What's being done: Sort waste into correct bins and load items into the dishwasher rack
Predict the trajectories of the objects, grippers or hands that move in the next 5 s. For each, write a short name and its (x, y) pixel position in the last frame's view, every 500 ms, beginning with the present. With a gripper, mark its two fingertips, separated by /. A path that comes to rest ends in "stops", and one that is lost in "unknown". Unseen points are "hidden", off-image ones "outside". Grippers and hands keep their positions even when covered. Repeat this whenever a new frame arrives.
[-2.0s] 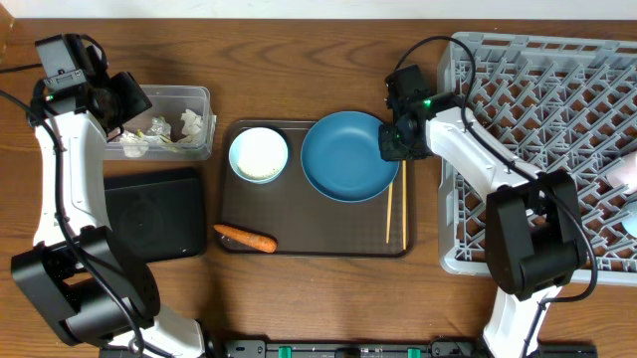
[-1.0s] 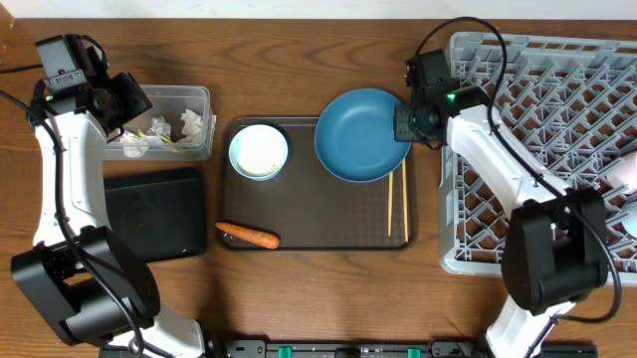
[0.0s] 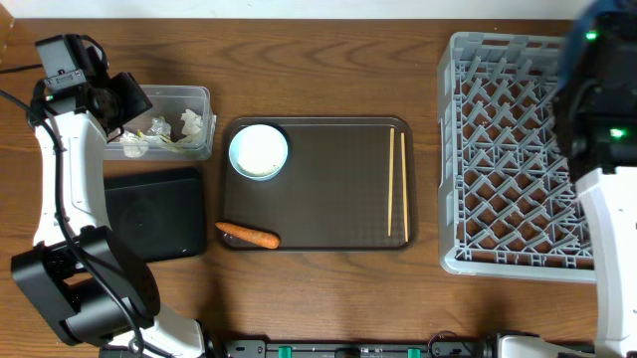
dark blue plate: (589, 45) (608, 61) (627, 78) (617, 79) (602, 78) (598, 80) (600, 81) (606, 80) (613, 78) stops
robot's right gripper: outside outside outside outside (591, 84)/outside (601, 80)/outside (594, 71)/(635, 72) (627, 72)/outside (616, 98)/outside (561, 122)/(622, 121) (447, 95)/(500, 83)

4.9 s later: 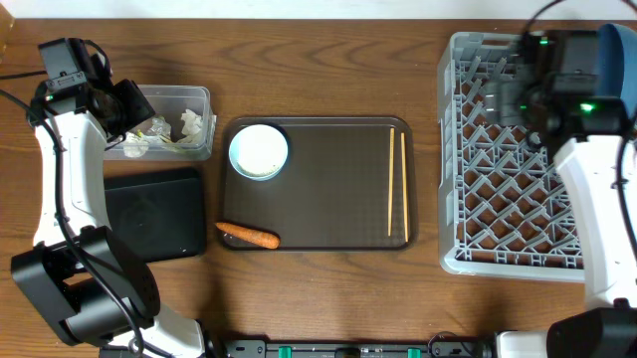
wooden chopstick: (390, 181) (390, 181) (390, 181) (390, 181) (390, 181) (387, 181) (381, 182) (384, 146) (410, 157) (436, 168) (462, 179)
robot's left gripper: (125, 118)/(147, 105) (136, 132)/(159, 119) (239, 123)/(264, 120) (265, 136)/(290, 136) (258, 135)/(283, 135) (257, 134)/(282, 135) (256, 134)/(281, 134) (234, 131)/(259, 129) stops
robot's right gripper: (479, 96)/(536, 87) (355, 121)/(397, 105) (369, 140)/(413, 127) (378, 146)/(420, 139) (368, 179)/(401, 176) (371, 190)/(393, 189) (381, 190)/(381, 190) (392, 154)/(392, 154) (474, 152)/(474, 152) (455, 176)/(479, 178) (439, 115)/(473, 115)

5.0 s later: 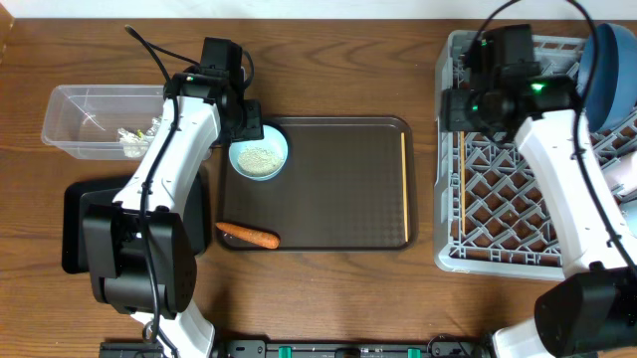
wooden chopstick: (404, 187) (404, 187) (403, 187) (402, 188) (421, 161) (439, 135) (470, 156) (462, 180) (458, 187) stops
robot's right gripper: (439, 115)/(473, 115) (379, 174)/(406, 170) (381, 188)/(408, 186) (386, 192)/(404, 191) (395, 192)/(395, 192) (427, 140)/(427, 140) (473, 165)/(473, 165) (463, 189)/(463, 189) (455, 188)/(471, 189) (453, 156)/(479, 158) (410, 107)/(440, 103)

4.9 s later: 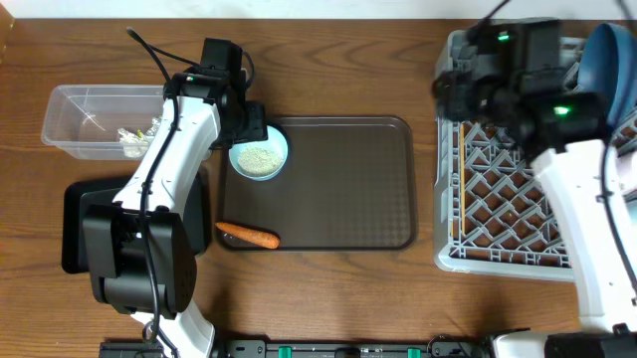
small light blue bowl: (259, 152) (259, 152) (259, 152) (261, 153) (264, 153) (264, 156) (260, 164) (239, 172) (178, 182) (165, 200) (167, 200)
white rice: (260, 157) (260, 157) (260, 157) (262, 159) (265, 161) (265, 165) (262, 173) (240, 181) (180, 188) (165, 202) (163, 208)
robot's left gripper: (237, 134)/(264, 130) (286, 134)/(313, 134) (285, 148)/(312, 146) (286, 149)/(308, 147) (290, 158)/(301, 158) (293, 158)/(294, 158) (288, 167)/(289, 167) (268, 166)/(269, 166) (207, 164)/(208, 163) (184, 181)/(185, 180) (178, 181)/(178, 181)
robot's right gripper: (428, 92)/(459, 89) (398, 139)/(427, 132) (423, 138)/(454, 133) (437, 138)/(468, 134) (440, 139)/(471, 135) (442, 142)/(470, 138) (452, 141)/(481, 138) (484, 137)/(514, 138) (489, 136)/(519, 138) (497, 136)/(527, 139) (502, 136)/(532, 140)

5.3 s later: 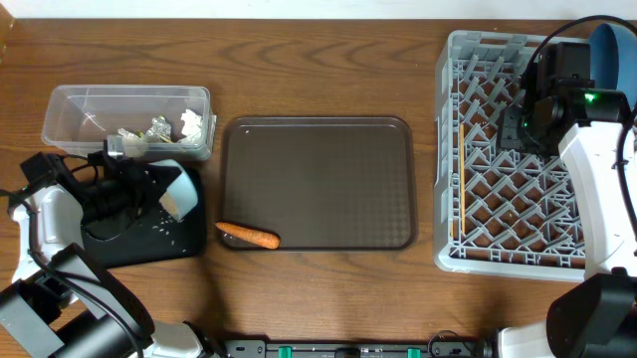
small light blue bowl: (172, 191) (173, 181) (169, 179) (165, 177) (159, 177) (152, 178) (146, 179) (161, 175) (212, 145) (284, 137) (329, 147)
robot's left gripper: (179, 170)/(179, 169) (179, 164)/(179, 164) (161, 163)/(161, 163) (159, 159)/(159, 158) (158, 163)/(157, 163) (149, 164)/(149, 163) (146, 167)/(146, 167) (165, 165)/(165, 165) (241, 136)/(241, 135) (319, 129)/(320, 129) (358, 152)/(359, 152)

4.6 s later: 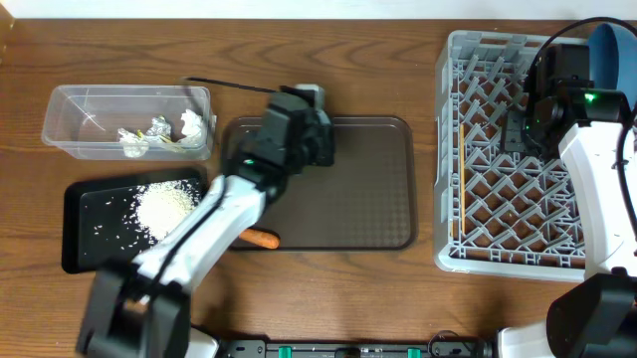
small light blue bowl: (303, 135) (336, 148) (356, 153) (358, 154) (359, 151) (359, 151) (361, 150) (399, 126) (498, 75) (520, 86) (542, 97)
robot's left gripper: (334, 131)/(335, 131) (365, 154)/(366, 154) (349, 152)/(375, 157) (215, 161)/(246, 150) (197, 180)/(228, 167) stops
robot's right gripper: (508, 141)/(542, 144) (507, 142)/(542, 145) (507, 142)/(543, 145) (450, 82)/(487, 80) (374, 115)/(405, 108) (374, 143)/(394, 141) (383, 156)/(383, 156) (413, 111)/(413, 111) (576, 85)/(576, 85) (582, 98)/(582, 98) (566, 100)/(566, 100)

